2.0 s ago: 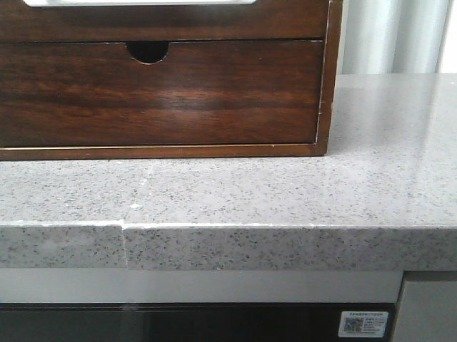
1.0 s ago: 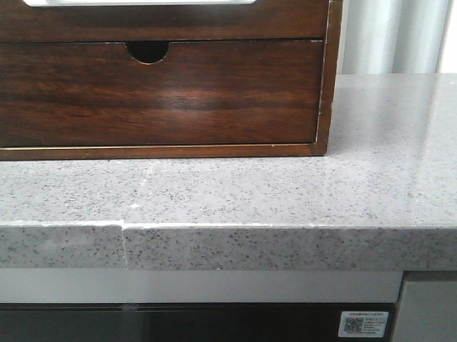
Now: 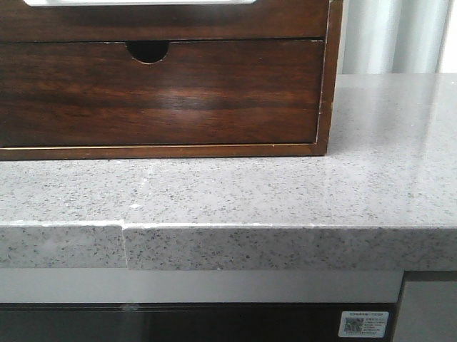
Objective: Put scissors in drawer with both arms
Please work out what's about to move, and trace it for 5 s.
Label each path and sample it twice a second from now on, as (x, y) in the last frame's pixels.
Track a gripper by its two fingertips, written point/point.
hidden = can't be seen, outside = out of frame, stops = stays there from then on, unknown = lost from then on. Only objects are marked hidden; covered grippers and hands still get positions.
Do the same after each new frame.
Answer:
dark wooden drawer with white handle: (157, 19) (157, 19) (157, 19) (157, 19) (157, 19) (157, 19) (157, 19) (157, 19) (159, 19) (174, 27) (189, 34)
left gripper: outside outside outside outside outside outside (57, 21)/(50, 13) (74, 10)/(66, 2) (74, 3)/(67, 0) outside outside

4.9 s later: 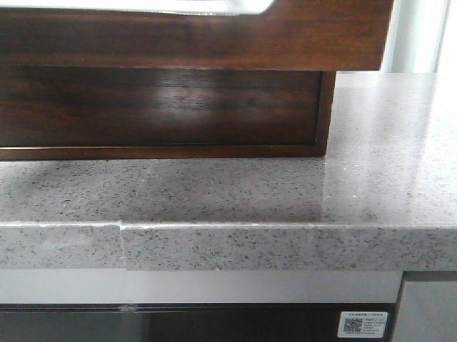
dark wooden drawer with white handle: (187, 33) (195, 39) (204, 44) (207, 46) stops

